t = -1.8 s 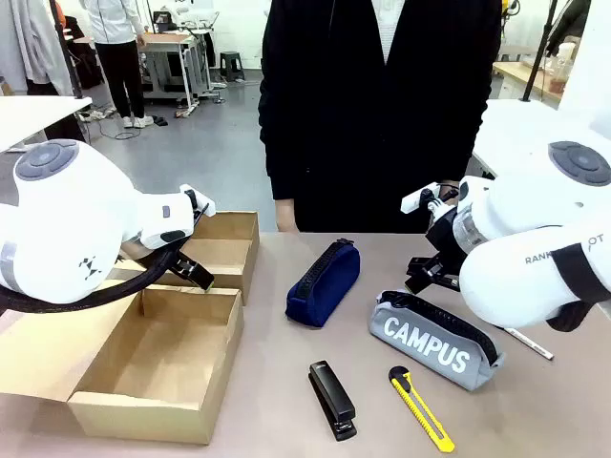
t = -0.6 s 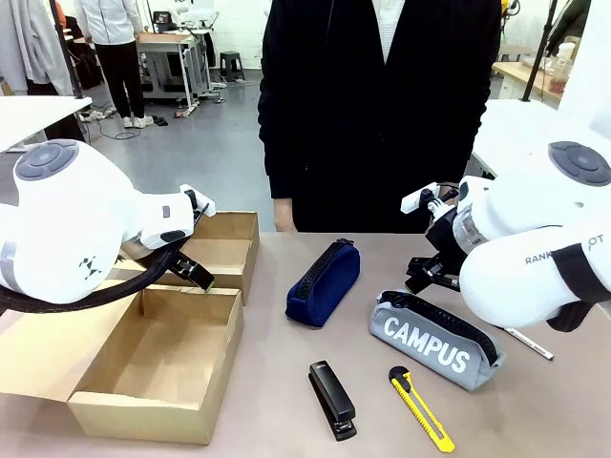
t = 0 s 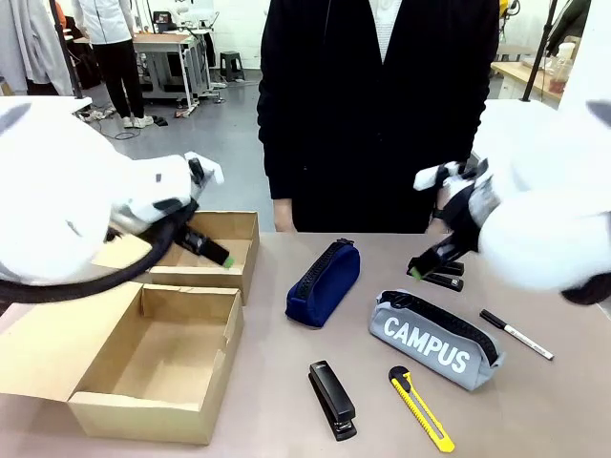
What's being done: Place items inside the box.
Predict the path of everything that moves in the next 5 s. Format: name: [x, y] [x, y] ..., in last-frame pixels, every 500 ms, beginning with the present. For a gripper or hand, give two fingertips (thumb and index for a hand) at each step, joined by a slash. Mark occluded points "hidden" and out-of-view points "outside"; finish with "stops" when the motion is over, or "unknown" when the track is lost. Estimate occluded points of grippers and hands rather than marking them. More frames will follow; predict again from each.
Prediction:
white marker with black cap: [516, 335] [516, 335] [516, 335] [516, 335] [516, 335] [516, 335] [488, 298] [452, 252] [340, 203] hidden hidden
hand on the left: [295, 236]/[286, 248] [295, 236]/[286, 248] [294, 236]/[286, 248] [294, 236]/[285, 248] [293, 235]/[284, 248] [291, 233]/[282, 245] [297, 228]/[289, 238] [306, 222]/[298, 230] [314, 199]/[333, 208] [224, 204]/[231, 218] [211, 222]/[198, 232]
hand on the right: [425, 239]/[432, 251] [423, 239]/[431, 251] [421, 238]/[429, 250] [411, 234]/[418, 244] [414, 242]/[425, 252] [482, 305]/[509, 323] [474, 286]/[496, 304] [447, 246]/[458, 261] [344, 195]/[339, 210] [346, 192]/[345, 206] [376, 217]/[380, 229]
robot's left gripper: [231, 257]/[199, 239] [59, 157]/[59, 172] outside outside outside stops
robot's right gripper: [454, 255]/[418, 270] outside/[609, 146] outside outside outside outside outside outside [605, 249]/[585, 247] [547, 254]/[522, 260] [484, 249]/[472, 272]

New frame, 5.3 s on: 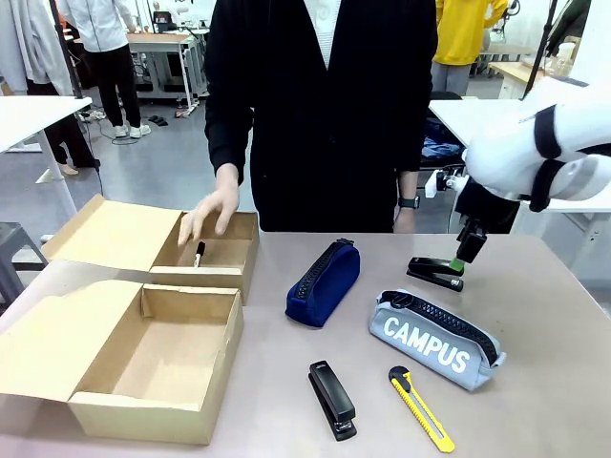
black stapler: [436, 273] [436, 273] [436, 273] [436, 274] [441, 268] [481, 259] [531, 264] [529, 263] [534, 263] [564, 264] [519, 260]
black stapler: [332, 400] [332, 400] [332, 400] [332, 400] [332, 400] [332, 400] [331, 390] [328, 366] [313, 336] [252, 284] [212, 255]
hand on the left: [220, 233]/[195, 239] [234, 230]/[216, 240] [248, 228]/[238, 240] [249, 227]/[241, 240] [259, 227]/[251, 239] [291, 227]/[283, 237] [318, 248]/[311, 258] [329, 307]/[315, 313] [325, 342]/[306, 346] [262, 283]/[243, 291] [227, 248]/[208, 257]
hand on the right: [394, 235]/[401, 245] [390, 234]/[396, 245] [385, 233]/[391, 245] [387, 234]/[394, 245] [393, 234]/[400, 246] [403, 235]/[410, 246] [411, 234]/[417, 246] [411, 233]/[418, 244] [412, 232]/[419, 244] [415, 235]/[421, 247] [417, 237]/[423, 249]
robot's right gripper: [462, 243]/[453, 267] [446, 248]/[440, 272] [435, 266]/[432, 283] [437, 276]/[435, 281] [439, 278]/[438, 282] [463, 262]/[463, 262] [550, 308]/[550, 308] [564, 301]/[564, 301] [519, 281]/[519, 281] [594, 282]/[594, 282] [505, 272]/[505, 272]

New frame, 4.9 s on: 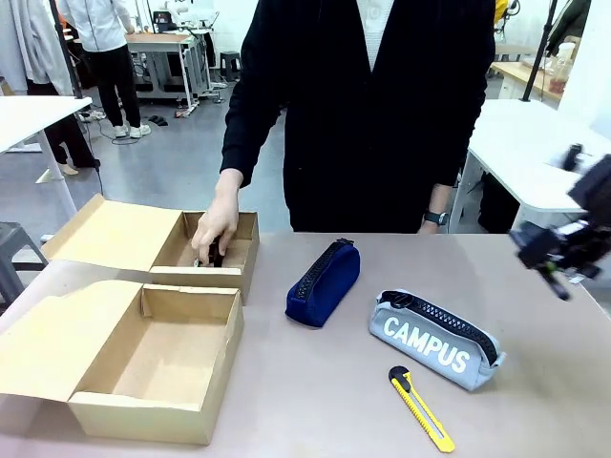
black stapler: [553, 260] [382, 260] [347, 296] [281, 312] [197, 336] [179, 329] [167, 329] [155, 356] [140, 398] [136, 406] [136, 406]
navy blue pencil case: [324, 283] [324, 283] [324, 283] [324, 283] [324, 283] [324, 283] [324, 283] [324, 283] [324, 283] [300, 272] [270, 258]
cardboard box with lid: [125, 360] [125, 360] [125, 360] [125, 360] [125, 360] [125, 360] [125, 360] [123, 365] [120, 373] stops
hand on the left: [222, 254]/[205, 263] [243, 224]/[221, 230] [292, 229]/[284, 231] [266, 229]/[258, 239] outside [251, 224]/[243, 238] [261, 227]/[252, 238] [292, 232]/[278, 243] [334, 237]/[312, 251] [314, 231]/[296, 246] [280, 223]/[268, 238]
hand on the right: [417, 237]/[423, 249] outside outside [393, 234]/[400, 246] [390, 233]/[396, 245] [391, 234]/[398, 245] [394, 234]/[400, 245] [399, 234]/[406, 246] [406, 235]/[413, 246] outside outside
robot's right gripper: [532, 278]/[532, 278] [364, 285]/[364, 285] [342, 318]/[342, 318] [273, 338]/[273, 338] [203, 362]/[203, 362] [181, 347]/[181, 347] [198, 328]/[150, 349] [189, 326]/[149, 342] [197, 312]/[139, 333] [207, 305]/[146, 318] [235, 334]/[170, 354]

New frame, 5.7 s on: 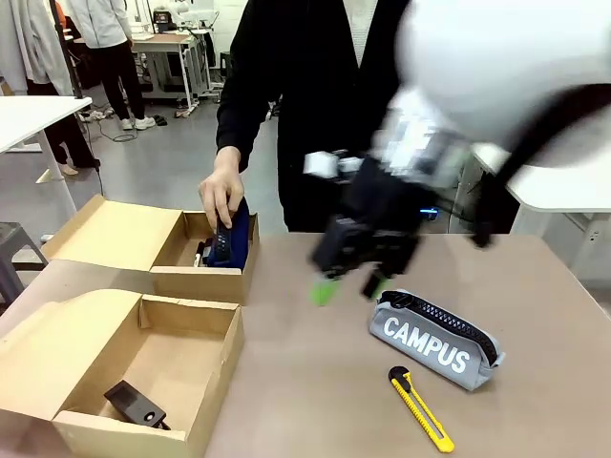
navy blue pencil case: [229, 238] [226, 244] [222, 251] [222, 245] stops
hand on the left: [232, 212]/[229, 227] [235, 229]/[230, 244] [239, 247]/[231, 260] [240, 217]/[238, 236] [276, 200]/[268, 205] [258, 226]/[249, 238] [254, 227]/[245, 239] [249, 227]/[241, 239] [254, 227]/[246, 239] [261, 228]/[253, 239] [268, 229]/[260, 238]
hand on the right: outside outside [398, 234]/[406, 245] [391, 233]/[399, 245] [387, 233]/[394, 245] [384, 232]/[391, 245] [385, 232]/[392, 245] [387, 233]/[394, 245] [388, 232]/[395, 244] [391, 276]/[402, 295] [396, 331]/[411, 358]
robot's right gripper: [359, 300]/[309, 303] [409, 302]/[367, 292] [409, 302]/[367, 292] [409, 302]/[367, 292] [465, 300]/[433, 277] [608, 296]/[592, 253] outside outside outside outside outside/[608, 239]

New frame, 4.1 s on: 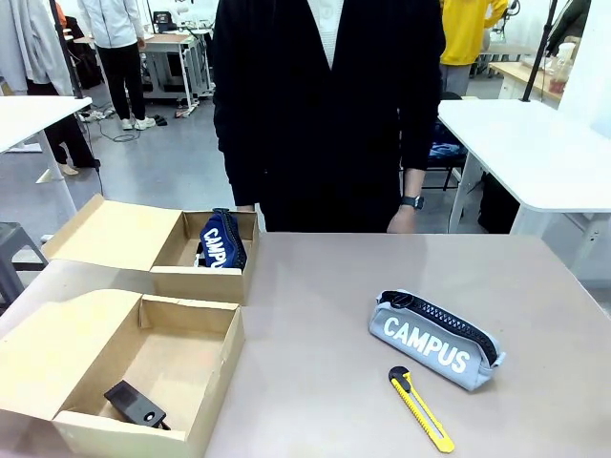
grey CAMPUS pencil case: [436, 339] [436, 339] [436, 339] [436, 339] [436, 339] [436, 339] [436, 339] [436, 339] [436, 339] [436, 339] [436, 323]
yellow utility knife: [421, 408] [420, 408] [420, 408] [419, 407] [376, 274] [335, 199] [262, 196] [200, 205] [186, 252] [186, 265] [186, 265]
hand on the left: [256, 227]/[247, 239] [263, 228]/[254, 239] [270, 229]/[261, 238] [277, 230]/[268, 237] [294, 220]/[290, 230] [318, 201]/[324, 210] [264, 198]/[261, 198] [198, 210]/[183, 205] [194, 255]/[179, 258] [193, 221]/[179, 243] [273, 219]/[263, 222]
hand on the right: [388, 232]/[395, 244] [392, 287]/[404, 307] [396, 343]/[413, 370] [401, 398]/[422, 433] [365, 262]/[375, 285] [339, 185]/[340, 201] [361, 198]/[361, 209] [385, 226]/[389, 231] [407, 231]/[413, 239] [402, 234]/[410, 243] [394, 233]/[402, 245]
robot's right gripper: outside outside/[594, 270] outside outside outside [520, 258]/[492, 264] [454, 290]/[428, 316] [457, 320]/[432, 348] [448, 335]/[439, 345] [444, 340]/[440, 343] [442, 329]/[440, 330]

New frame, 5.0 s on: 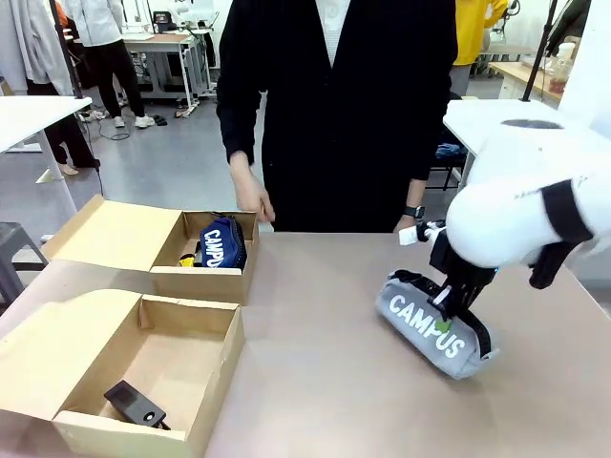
grey CAMPUS pencil case: [436, 323] [513, 329] [477, 328] [366, 322] [435, 309] [532, 301] [572, 301] [565, 302] [560, 303] [515, 298] [336, 320]
cardboard box with lid: [170, 247] [170, 247] [170, 247] [170, 247] [170, 247] [174, 243] [190, 241] [205, 252] stops
hand on the left: [273, 219]/[263, 222] [259, 225]/[250, 234] [250, 225]/[242, 237] [245, 222]/[238, 234] [192, 196]/[187, 216] [153, 159]/[150, 184] [191, 156]/[183, 171] [251, 201]/[238, 203] [256, 206]/[248, 211] [261, 218]/[252, 222] outside
hand on the right: [394, 233]/[402, 245] [392, 232]/[399, 245] [378, 225]/[384, 238] [357, 214]/[363, 226] [228, 216]/[219, 240] [133, 199]/[107, 243] [168, 197]/[148, 241] [229, 244]/[232, 260] [244, 245]/[253, 256] [305, 220]/[314, 230] outside
robot's right gripper: [442, 329]/[440, 330] [521, 333]/[518, 332] [539, 343]/[535, 342] [386, 318]/[381, 317] [381, 290]/[377, 289] [553, 298]/[549, 294] [567, 303]/[563, 299] [564, 303]/[560, 299] [563, 305]/[559, 301] [513, 300]/[509, 297] [305, 298]/[301, 297]

